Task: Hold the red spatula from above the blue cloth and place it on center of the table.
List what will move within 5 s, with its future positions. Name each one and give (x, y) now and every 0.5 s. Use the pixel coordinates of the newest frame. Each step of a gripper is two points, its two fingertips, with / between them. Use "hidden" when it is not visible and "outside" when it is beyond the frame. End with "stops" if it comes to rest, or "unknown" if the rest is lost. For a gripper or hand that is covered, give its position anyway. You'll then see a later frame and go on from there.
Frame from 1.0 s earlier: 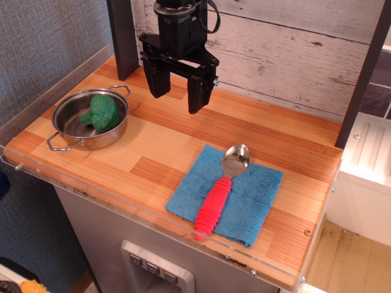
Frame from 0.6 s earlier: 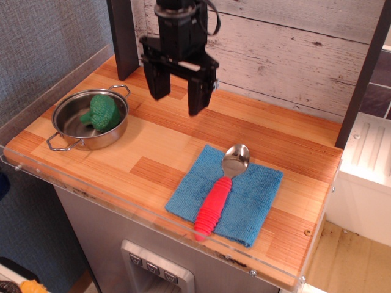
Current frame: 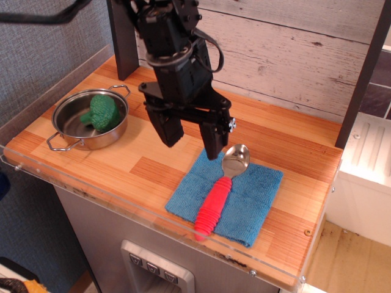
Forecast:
red-handled spoon: (221, 191) (221, 191) (221, 191) (222, 191) (227, 193) (225, 183) (203, 125) (193, 127) (194, 121) (199, 123) (199, 123)
blue cloth: (225, 195) (225, 195) (225, 195) (226, 195) (230, 197) (233, 198) stops
black robot gripper: (173, 142)/(214, 156) (196, 172)/(240, 190) (202, 190)/(246, 209) (197, 197)/(235, 216) (208, 205)/(228, 217) (205, 194)/(225, 205) (183, 140)/(202, 148) (175, 136)/(192, 144) (177, 129)/(193, 137) (168, 126)/(201, 141) (153, 116)/(194, 132)

